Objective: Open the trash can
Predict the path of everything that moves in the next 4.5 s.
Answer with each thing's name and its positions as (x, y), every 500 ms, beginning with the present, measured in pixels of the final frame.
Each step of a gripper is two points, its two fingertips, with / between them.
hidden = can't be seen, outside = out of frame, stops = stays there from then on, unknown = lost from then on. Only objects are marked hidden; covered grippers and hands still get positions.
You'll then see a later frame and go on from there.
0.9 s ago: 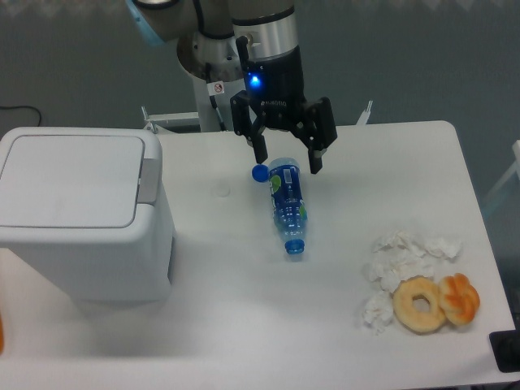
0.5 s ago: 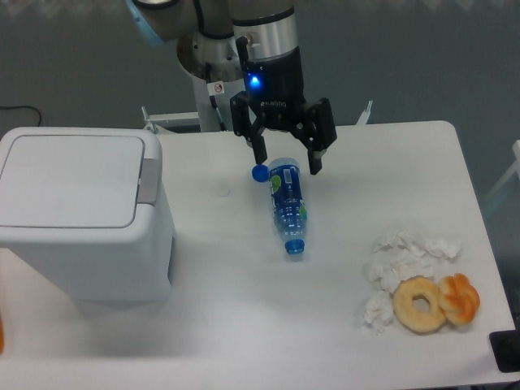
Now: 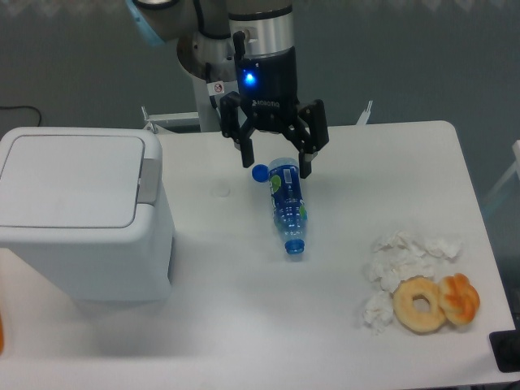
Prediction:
white trash can lid: (71, 180) (71, 180) (71, 180) (71, 180) (71, 180) (71, 180) (45, 165) (13, 149) (9, 156) (6, 161)
gripper: (305, 176)/(253, 165) (287, 174)/(222, 169) (246, 190)/(183, 180) (220, 199)/(159, 186) (217, 205)/(159, 191) (217, 207)/(159, 192) (216, 207)/(158, 193) (214, 209)/(157, 194) (221, 203)/(160, 188) (258, 195)/(200, 183)

